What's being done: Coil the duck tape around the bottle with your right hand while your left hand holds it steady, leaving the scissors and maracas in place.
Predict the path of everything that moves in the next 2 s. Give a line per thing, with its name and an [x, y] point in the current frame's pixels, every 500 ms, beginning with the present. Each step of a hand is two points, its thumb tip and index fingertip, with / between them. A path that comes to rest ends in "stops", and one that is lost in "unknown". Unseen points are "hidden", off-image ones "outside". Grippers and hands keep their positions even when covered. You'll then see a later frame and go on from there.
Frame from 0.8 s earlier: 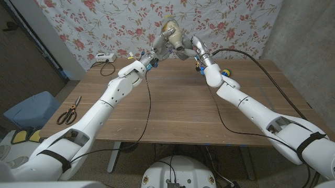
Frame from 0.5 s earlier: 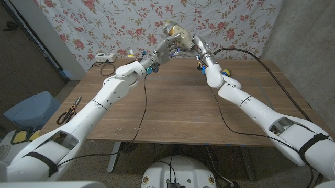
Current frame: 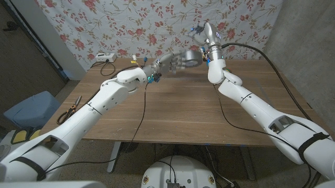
plastic bottle with beige label: [184, 64] [183, 74] [187, 78] stops
gray duct tape roll: [192, 58] [180, 82] [177, 86] stops
left robot hand: [185, 51]/[185, 57] [184, 51]/[183, 57] [180, 51]/[175, 53] [169, 45]/[159, 39] [160, 42]/[149, 30]
right robot hand: [188, 34]/[194, 28] [196, 31]/[197, 26] [198, 31]/[197, 26] [192, 31]/[194, 26] [188, 35]/[190, 31]

